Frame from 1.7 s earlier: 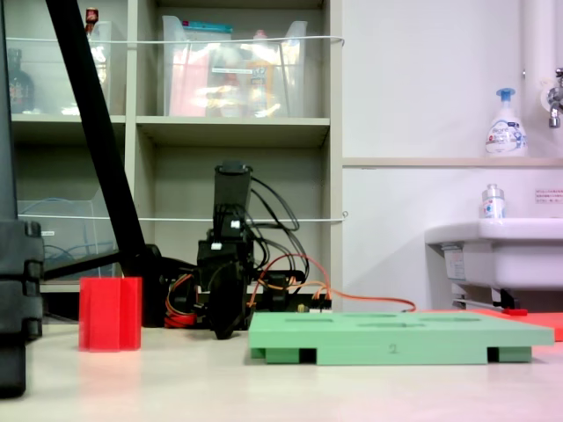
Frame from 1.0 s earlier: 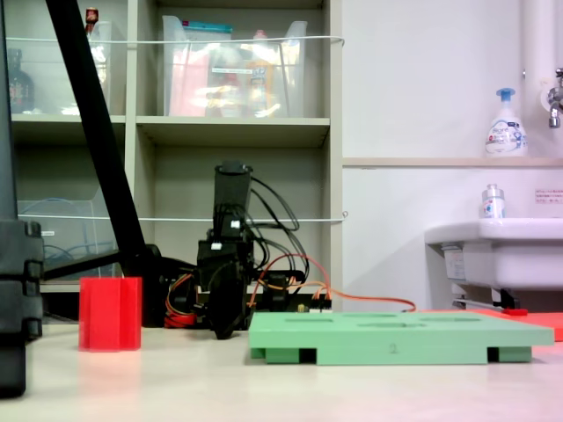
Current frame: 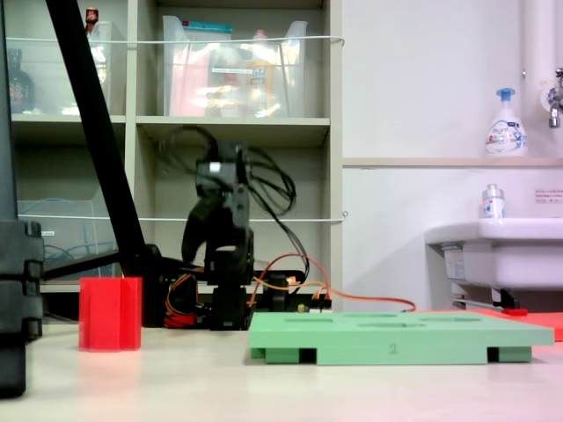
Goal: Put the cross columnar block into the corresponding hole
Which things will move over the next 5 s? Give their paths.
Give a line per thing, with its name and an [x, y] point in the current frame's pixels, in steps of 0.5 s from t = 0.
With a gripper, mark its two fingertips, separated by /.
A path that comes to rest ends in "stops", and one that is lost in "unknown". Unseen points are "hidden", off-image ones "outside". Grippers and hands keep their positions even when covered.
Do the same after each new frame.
red cross-shaped block: [110, 314] [110, 314] [110, 314] [110, 314] [110, 314] [110, 314] [118, 304] [128, 291] [163, 270] [286, 233] [360, 263]
black robot gripper: [187, 262]/[238, 276] [145, 249]/[216, 280] [102, 236]/[193, 284] [52, 268]/[170, 309] [34, 285]/[157, 322] [51, 295]/[146, 327] [72, 286]/[154, 312] [92, 273]/[168, 292] [135, 252]/[204, 265] [256, 219]/[323, 225] [325, 257]/[396, 249]

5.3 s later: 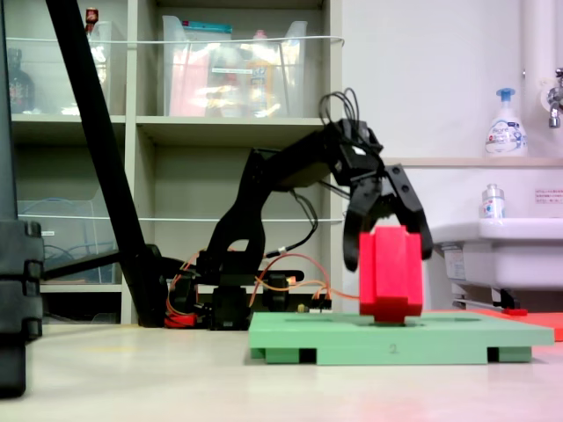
red cross-shaped block: [391, 273] [391, 280] [391, 280] [393, 287] stops
black robot gripper: [352, 270]/[426, 258] [353, 276]/[427, 266] [354, 277]/[428, 267] [354, 287]/[428, 279] [353, 289]/[427, 280] [352, 284]/[428, 273] [351, 285]/[427, 275] [350, 288]/[426, 280] stops

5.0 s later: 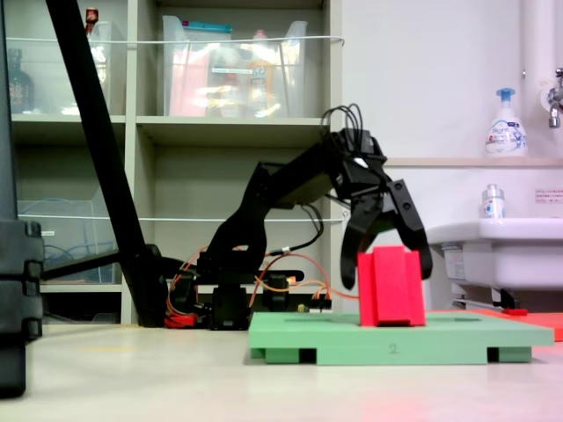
red cross-shaped block: [391, 288] [393, 285] [384, 283] [375, 275] [384, 287] [389, 287] [390, 287] [392, 287] [395, 289] [396, 297] [395, 312]
black robot gripper: [348, 288]/[425, 279] [351, 286]/[427, 276] [346, 279]/[420, 273] [340, 266]/[412, 262] [345, 271]/[419, 262] [350, 269]/[424, 261] [350, 268]/[426, 261] [354, 267]/[430, 260] [360, 267]/[435, 263] [365, 273]/[438, 274] [352, 266]/[428, 269]

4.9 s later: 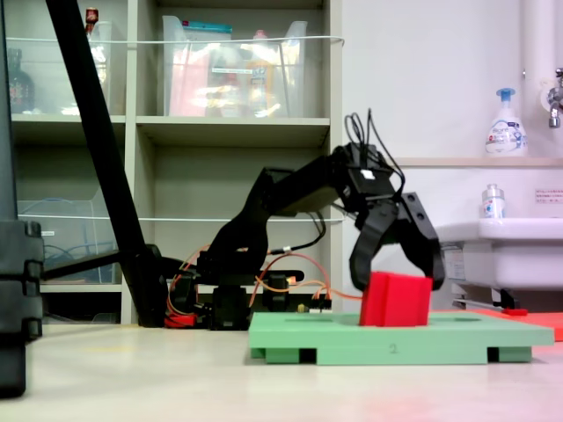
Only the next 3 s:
black robot gripper: [362, 290]/[435, 289] [309, 168]/[396, 190] [236, 65]/[296, 87] [189, 126]/[198, 132] [213, 314]/[220, 321] [217, 336]/[221, 337] [218, 338]/[222, 338]

